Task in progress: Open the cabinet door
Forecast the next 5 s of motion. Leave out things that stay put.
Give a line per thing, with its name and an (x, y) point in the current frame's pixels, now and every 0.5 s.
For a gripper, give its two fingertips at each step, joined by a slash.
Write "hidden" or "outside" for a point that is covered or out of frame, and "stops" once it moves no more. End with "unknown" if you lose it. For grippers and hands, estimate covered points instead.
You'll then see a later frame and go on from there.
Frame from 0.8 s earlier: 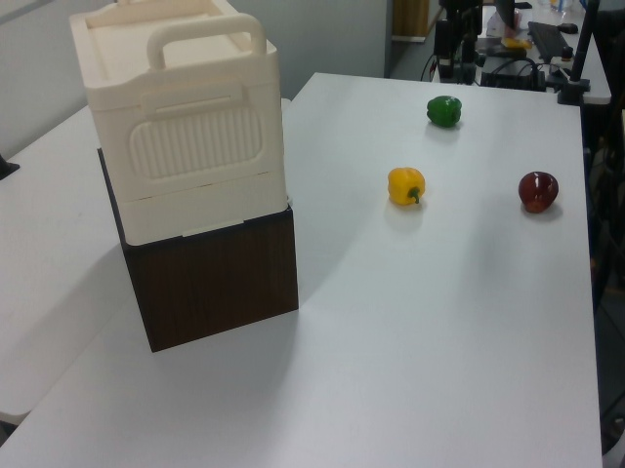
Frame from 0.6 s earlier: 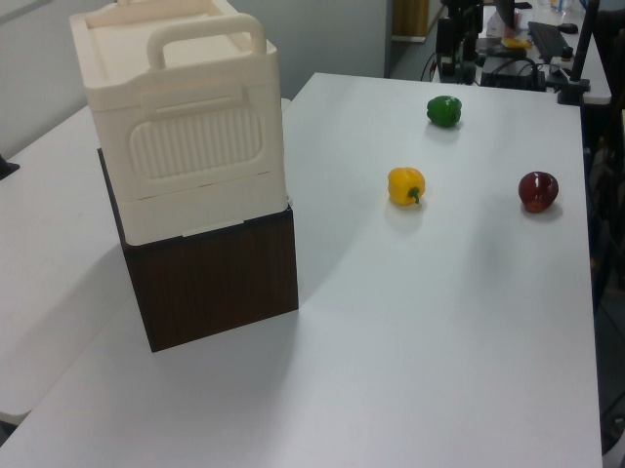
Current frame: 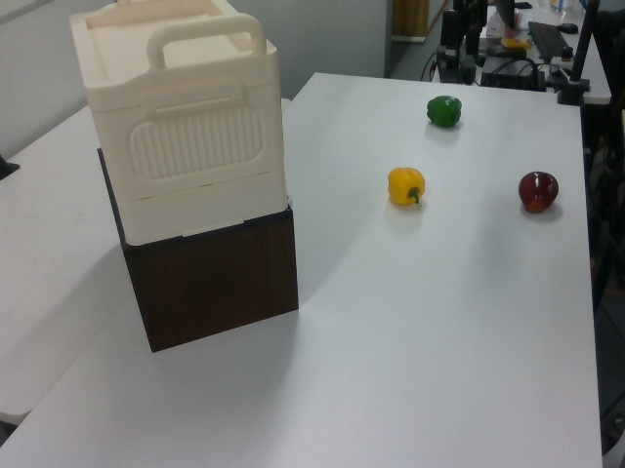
gripper: (473, 55)/(454, 69) (472, 56)/(454, 70) (449, 62)/(439, 77) (391, 73)/(391, 86) (346, 91)/(355, 110) (305, 101)/(313, 124) (290, 116)/(295, 133) (278, 119)/(282, 131) (278, 126)/(280, 131) (282, 126)/(283, 130) (333, 111)/(334, 114)

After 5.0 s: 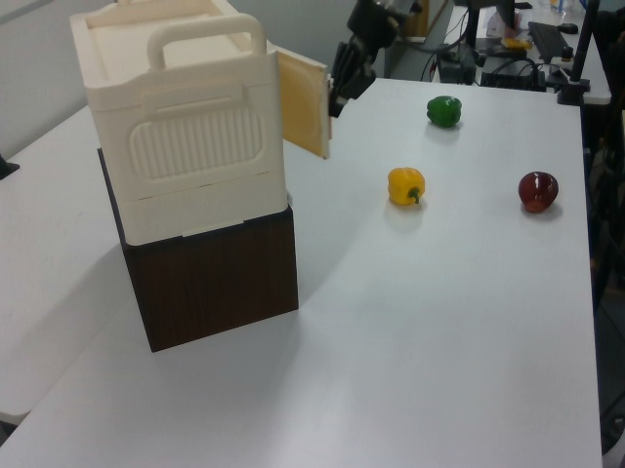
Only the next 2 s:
cream plastic cabinet door: (286, 91) (303, 73) (301, 59) (292, 53) (289, 52)
gripper: (327, 113)/(329, 116) (393, 74)/(398, 81) (433, 55)/(437, 65) (457, 46)/(449, 57) (465, 56)/(447, 72)

